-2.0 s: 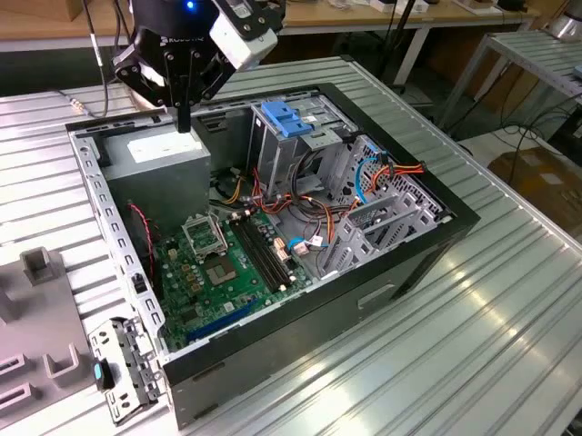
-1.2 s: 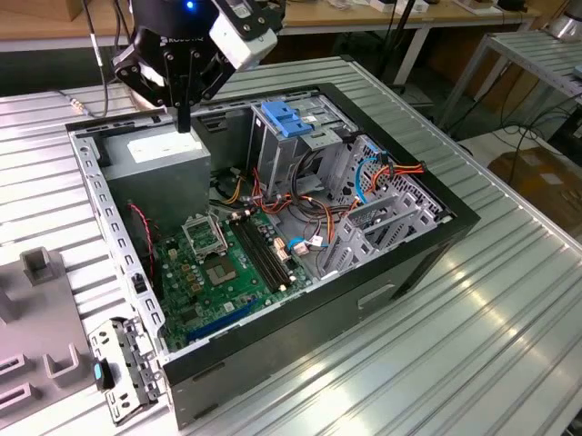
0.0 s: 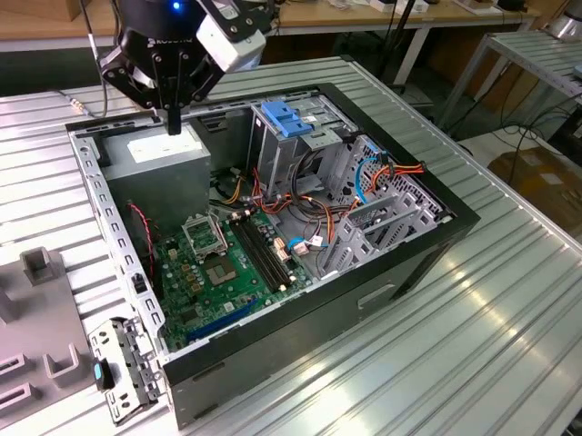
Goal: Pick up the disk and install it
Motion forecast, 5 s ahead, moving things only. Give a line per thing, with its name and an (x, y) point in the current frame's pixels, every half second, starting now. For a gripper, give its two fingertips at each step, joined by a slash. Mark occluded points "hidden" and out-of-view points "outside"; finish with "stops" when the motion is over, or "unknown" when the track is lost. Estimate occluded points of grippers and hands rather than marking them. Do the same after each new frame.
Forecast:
gripper: (175, 131)/(175, 132) (172, 132)/(171, 132) (169, 133)/(168, 134) (165, 134)/(165, 135) (162, 135)/(162, 135) (160, 136)/(159, 136) (157, 137)/(156, 137) (155, 138)/(154, 138) (152, 138)/(152, 138) (149, 139)/(149, 139) (147, 140)/(147, 140)

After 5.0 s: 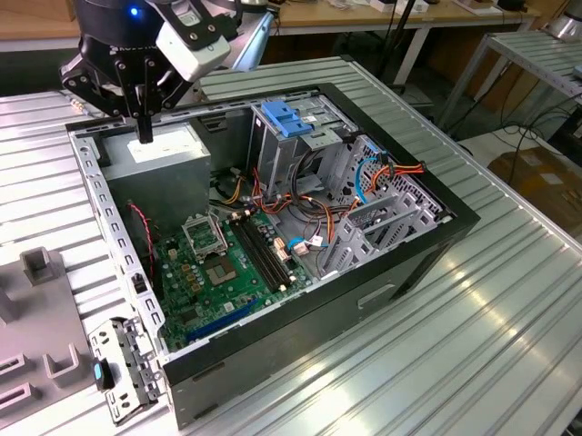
gripper: (147, 140)/(147, 140) (144, 141)/(143, 141) (140, 142)/(139, 142) (134, 144)/(133, 144) (131, 144)/(130, 145) (123, 146)/(122, 146) (115, 148)/(114, 148) (108, 149)/(107, 149) (102, 150)/(101, 151) (95, 152)/(94, 152) (88, 153)/(88, 153)

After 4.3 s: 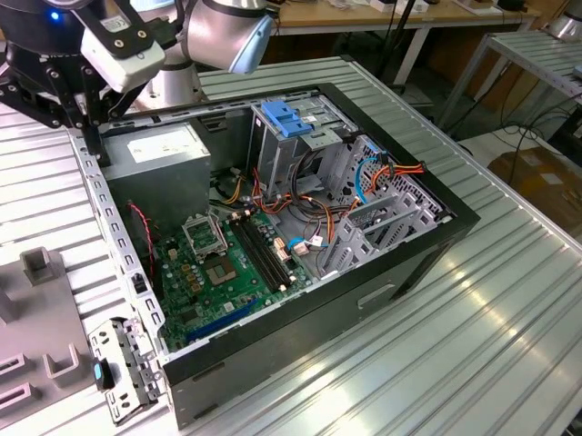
gripper: (97, 151)/(97, 151) (91, 153)/(91, 153) (84, 154)/(83, 154) (76, 156)/(75, 156) (68, 158)/(67, 158) (58, 160)/(57, 160) (49, 162)/(48, 162) (42, 163)/(41, 164) (33, 165)/(32, 166) (23, 168)/(23, 168) (16, 169)/(16, 169)

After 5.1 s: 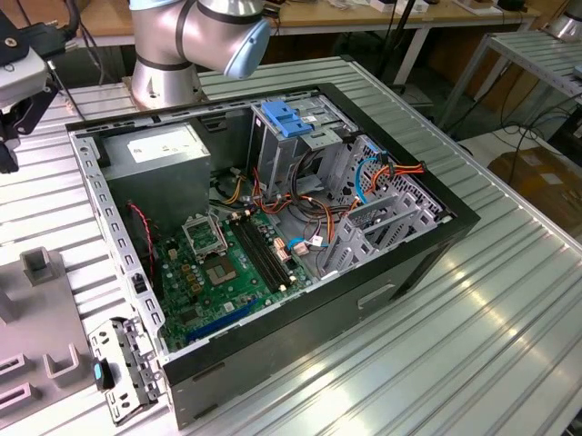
gripper: (15, 169)/(14, 169) (4, 172)/(4, 172) outside outside outside outside outside outside outside outside outside

